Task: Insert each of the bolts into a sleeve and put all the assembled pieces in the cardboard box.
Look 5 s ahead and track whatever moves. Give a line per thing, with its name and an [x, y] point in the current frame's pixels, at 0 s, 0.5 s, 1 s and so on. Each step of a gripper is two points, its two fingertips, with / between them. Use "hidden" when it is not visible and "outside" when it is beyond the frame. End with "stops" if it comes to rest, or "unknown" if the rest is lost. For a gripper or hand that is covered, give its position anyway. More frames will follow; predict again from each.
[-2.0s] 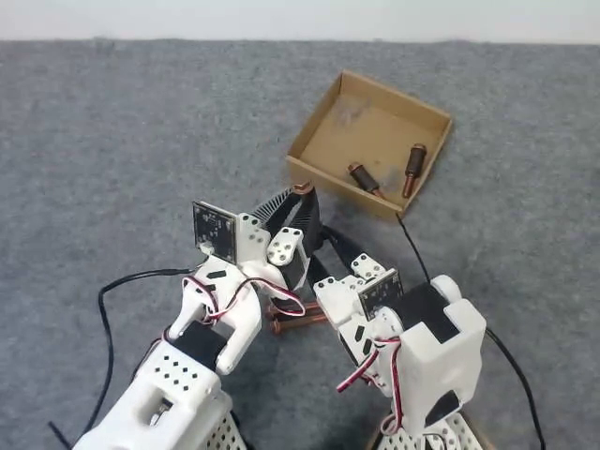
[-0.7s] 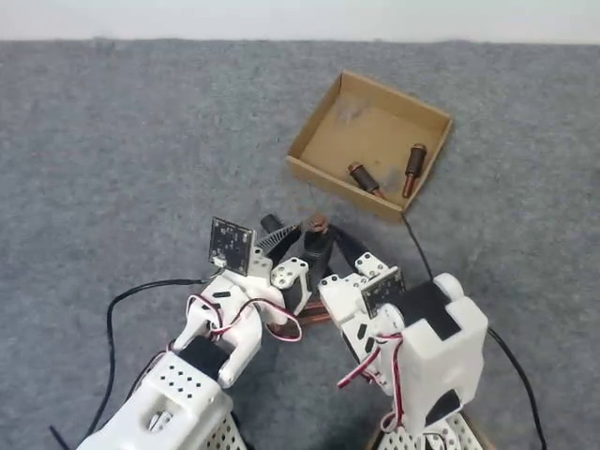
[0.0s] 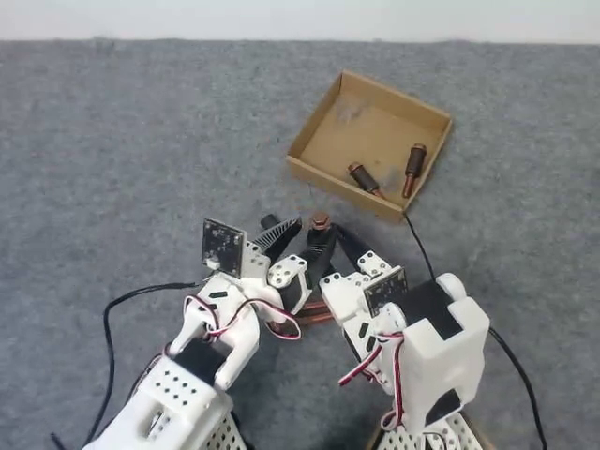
copper bolt: [320, 233] [322, 232] [331, 228] [354, 178] [359, 130] hidden hidden [393, 143] [396, 165] [398, 178] hidden
black sleeve: [319, 235] [321, 233] [331, 229] [354, 175] [357, 125] hidden hidden [391, 130] [396, 154] [398, 169] hidden
left gripper: [301, 218]/[336, 228] [232, 204]/[270, 202] [185, 227]/[198, 224] [179, 235]/[186, 235] stops
right gripper: [310, 233]/[331, 226] [312, 232]/[332, 225] [322, 227]/[343, 220] [343, 174]/[367, 169] [346, 127]/[367, 117] [353, 126]/[373, 118] [367, 126]/[387, 121] [384, 135]/[403, 133] [386, 155]/[407, 153] [382, 168]/[404, 165] [361, 199]/[382, 192]

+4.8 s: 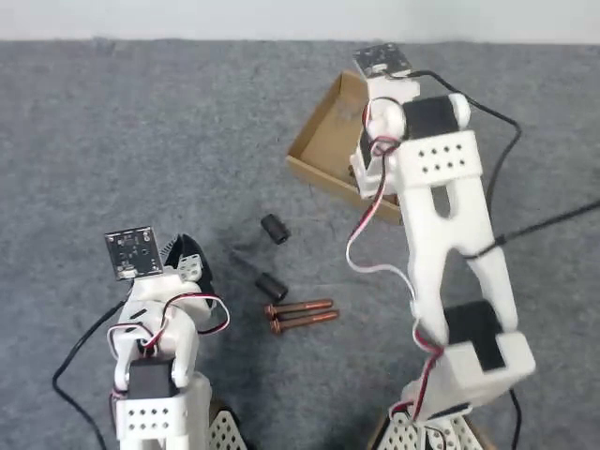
left gripper: [179, 234]/[186, 234] [179, 237]/[186, 237] [157, 240]/[164, 239] [157, 238]/[163, 237] [156, 236]/[163, 236] [156, 236]/[163, 236] [156, 236]/[162, 236] [156, 236]/[162, 236] [156, 236]/[162, 236] [169, 240]/[175, 240] [185, 247]/[192, 248]
right gripper: [374, 171]/[395, 166] [342, 242]/[362, 232] [312, 252]/[331, 239] [285, 239]/[303, 224] [268, 231]/[286, 216] [266, 232]/[284, 219] [265, 233]/[281, 221] [277, 228]/[293, 217] [289, 223]/[305, 212] [352, 255]/[369, 248] [415, 288]/[434, 284]

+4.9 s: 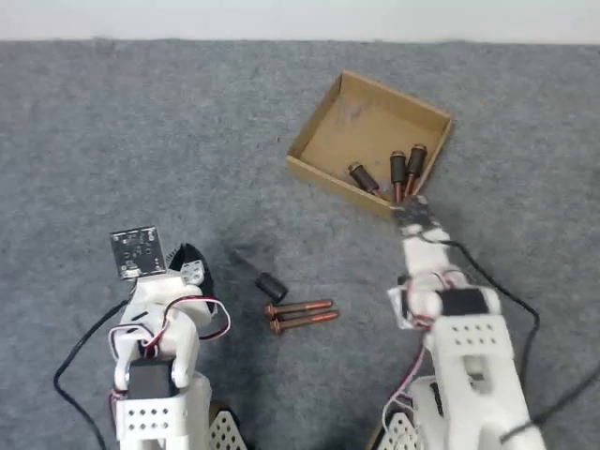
copper bolt: [298, 307] [298, 307] [298, 307] [298, 306] [298, 305] [298, 301] [297, 296] [297, 290] [299, 282] [300, 273] [303, 266]
copper bolt: [304, 321] [304, 321] [304, 320] [303, 318] [302, 316] [301, 314] [299, 313] [298, 310] [302, 300] [306, 289] [308, 283]
left gripper: [182, 244]/[188, 244] [196, 262]/[205, 263] [214, 278]/[222, 281] [241, 287]/[246, 300] [268, 296]/[269, 320] [279, 296]/[278, 324] [279, 292]/[277, 319] [279, 286]/[277, 312] [279, 273]/[278, 295] [279, 261]/[279, 279] [278, 249]/[281, 266]
right gripper: [412, 289]/[431, 285] [427, 286]/[445, 282] [438, 284]/[457, 280] stops

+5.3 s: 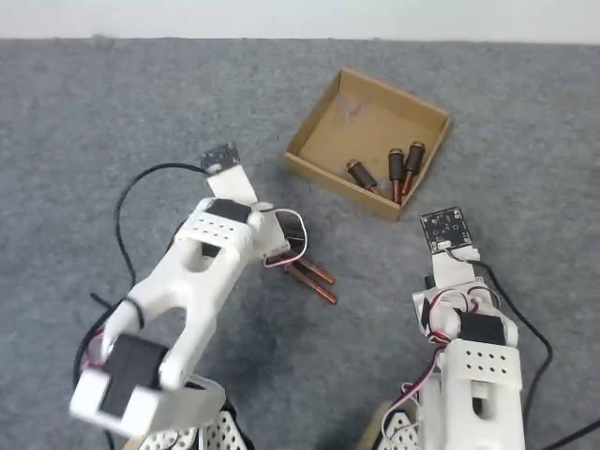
black sleeve: hidden hidden hidden hidden hidden hidden hidden hidden hidden [390, 190] [376, 175]
copper bolt: [306, 263] [306, 265] [303, 263] [282, 265] [260, 265] [245, 262] [241, 262] [228, 256] [217, 250] stops
copper bolt: [308, 282] [308, 283] [311, 278] [309, 305] [311, 336] stops
left gripper: [277, 243]/[284, 261] [281, 246]/[287, 262] [278, 246]/[288, 260] [267, 244]/[280, 245] [249, 242]/[263, 239] [233, 240]/[247, 237] [229, 241]/[243, 238] [217, 236]/[232, 233] [207, 231]/[221, 229] stops
right gripper: [438, 283]/[457, 279] [438, 283]/[457, 279] [438, 283]/[457, 279] [438, 283]/[457, 279] [438, 283]/[457, 279] [438, 283]/[457, 279] [438, 283]/[457, 279] [436, 267]/[455, 263] [417, 233]/[437, 228] [378, 196]/[402, 192] [363, 183]/[388, 178]

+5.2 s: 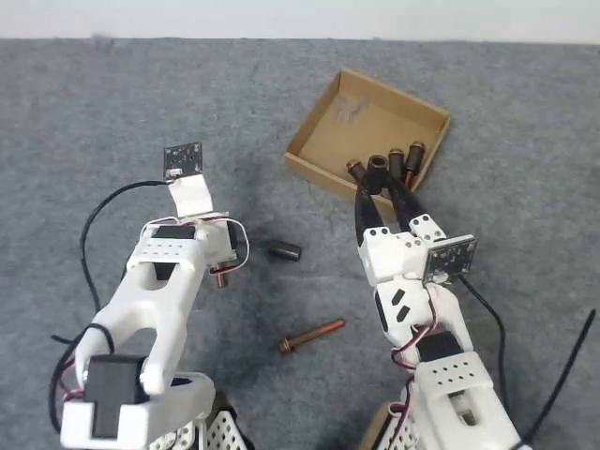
black sleeve: [377, 173] [369, 141] [344, 168] [343, 208] [342, 205] [341, 206] hidden hidden [341, 206] hidden hidden
copper bolt: [217, 254] [217, 254] [217, 254] [222, 248] [230, 180] [297, 152] [332, 149] [345, 162] [340, 160] [339, 166] [342, 179]
left gripper: [207, 233]/[221, 232] [207, 233]/[221, 232] [207, 233]/[221, 232] [213, 226]/[227, 224] [222, 161]/[237, 160] [289, 134]/[305, 136] [325, 134]/[341, 137] [339, 150]/[355, 155] [333, 148]/[349, 151] [332, 154]/[348, 158] [336, 166]/[352, 173]
right gripper: [363, 182]/[388, 177] [357, 146]/[382, 143] [334, 172]/[357, 164] [334, 212]/[355, 205] stops

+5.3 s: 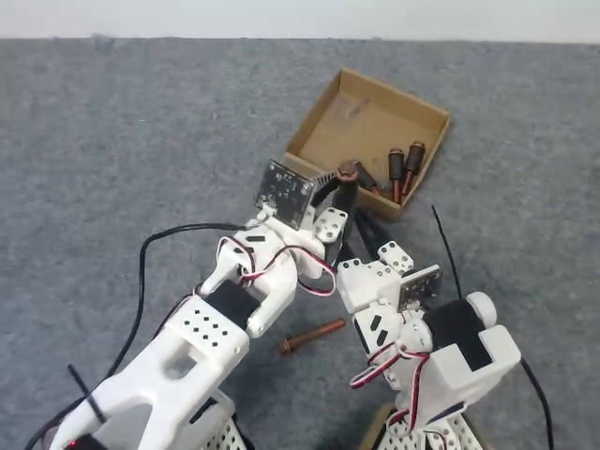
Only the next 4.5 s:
black sleeve: hidden hidden [341, 206] [341, 207] [342, 208] [344, 208] [346, 208] [361, 161] [358, 114] [369, 124]
copper bolt: [343, 187] [341, 196] [342, 197] [341, 206] [342, 209] [343, 209] [346, 209] [362, 164] [360, 119] [370, 135]
left gripper: [338, 173]/[354, 181] [336, 183]/[352, 190] [335, 182]/[370, 194] [327, 183]/[362, 198] [265, 155]/[291, 161] [184, 164]/[197, 164] [154, 202]/[160, 202] [175, 247]/[181, 247] [179, 255]/[186, 256] [179, 255]/[186, 256]
right gripper: [332, 211]/[353, 204] [332, 211]/[353, 204] [332, 211]/[353, 204] [332, 211]/[353, 205] [332, 211]/[354, 205] [333, 210]/[355, 205] [336, 210]/[357, 204] [350, 162]/[372, 159] [346, 116]/[369, 114] [359, 127]/[380, 125]

